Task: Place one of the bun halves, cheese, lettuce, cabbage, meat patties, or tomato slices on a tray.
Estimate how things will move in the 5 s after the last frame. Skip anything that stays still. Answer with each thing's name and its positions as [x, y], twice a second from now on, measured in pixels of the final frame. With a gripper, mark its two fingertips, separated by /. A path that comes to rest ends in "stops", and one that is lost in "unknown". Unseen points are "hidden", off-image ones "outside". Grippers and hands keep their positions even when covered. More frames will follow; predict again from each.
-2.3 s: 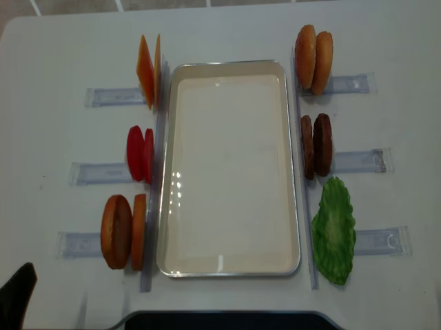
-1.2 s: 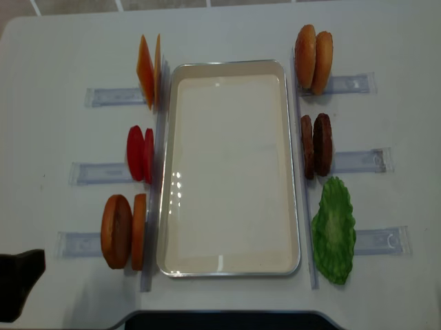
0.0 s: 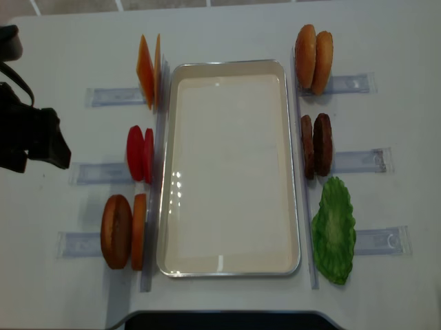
flat bun half with pale cut face: [139, 232] [139, 232] [139, 232] [139, 232] [139, 232] [139, 232] [137, 231] [136, 231] [134, 231] [138, 223] [145, 218]
robot's left gripper: [10, 174]/[58, 166] [48, 175]/[96, 172] [93, 192]/[143, 187] [109, 208]/[159, 202] [118, 218]/[166, 215] [116, 222]/[164, 223] [114, 225]/[160, 228] [127, 225]/[138, 226] [126, 224]/[137, 225] [128, 213]/[139, 214] [136, 208]/[147, 208]

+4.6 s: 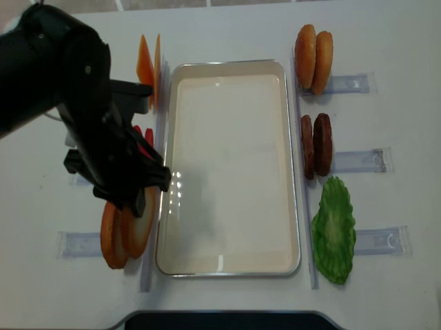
flat bun half with pale cut face: [139, 221] [157, 212] [214, 183] [232, 191] [235, 194] [229, 198] [223, 204] stops
robot's left gripper: [128, 210]/[139, 211] [160, 194]/[170, 193] [221, 174]/[230, 171] [238, 182]/[247, 179] [241, 184]/[250, 181] [226, 190]/[257, 180] [205, 189]/[248, 182] [180, 180]/[226, 181] [157, 161]/[203, 165] [110, 138]/[155, 137] [47, 127]/[93, 124]

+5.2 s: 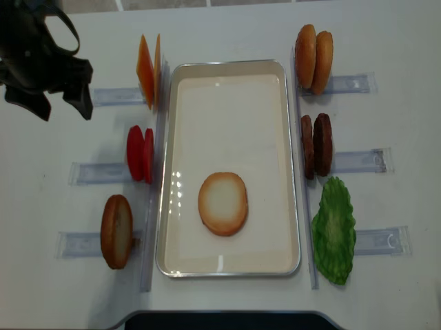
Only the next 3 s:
robot's left gripper: [25, 128]/[71, 123] [7, 133]/[54, 128] outside/[24, 155] outside/[25, 236] outside/[42, 256] outside/[44, 254] outside/[42, 254]

